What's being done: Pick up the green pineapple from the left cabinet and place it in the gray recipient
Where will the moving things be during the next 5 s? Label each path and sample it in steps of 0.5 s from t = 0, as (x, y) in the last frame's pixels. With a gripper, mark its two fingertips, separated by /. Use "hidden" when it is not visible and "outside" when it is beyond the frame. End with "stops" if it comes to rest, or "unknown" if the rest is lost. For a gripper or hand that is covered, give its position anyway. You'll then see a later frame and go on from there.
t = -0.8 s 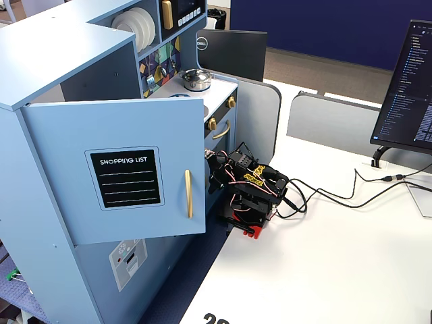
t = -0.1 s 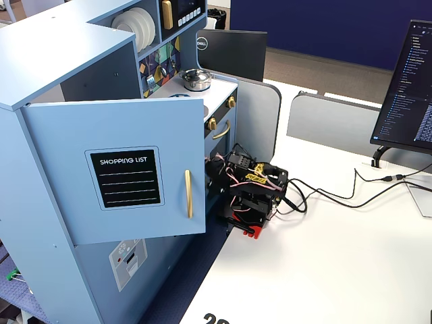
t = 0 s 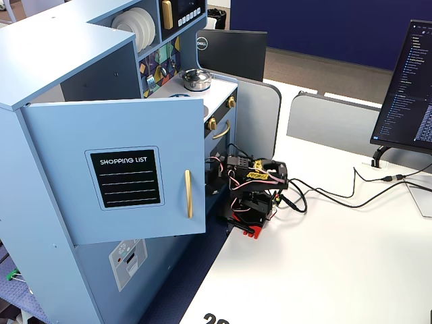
green toy pineapple: hidden hidden hidden hidden hidden hidden hidden (181, 92) (159, 93) hidden hidden
black robot gripper: (178, 186)/(178, 190) (165, 177)/(165, 184) (153, 166)/(155, 186) (141, 168)/(143, 186) (136, 168)/(139, 184) (143, 165)/(145, 180) (150, 163)/(151, 175) (173, 110)/(170, 120) (158, 98)/(156, 108) (153, 111)/(149, 126) (173, 131)/(170, 142)

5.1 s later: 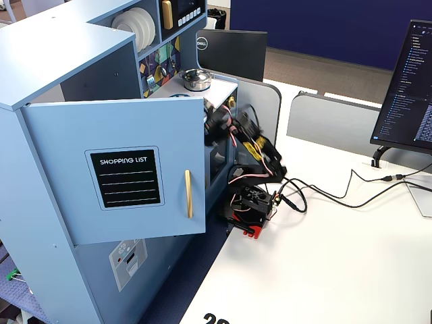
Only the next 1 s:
black robot gripper: (178, 135)/(175, 144) (182, 151)/(180, 158) (186, 168)/(184, 171)

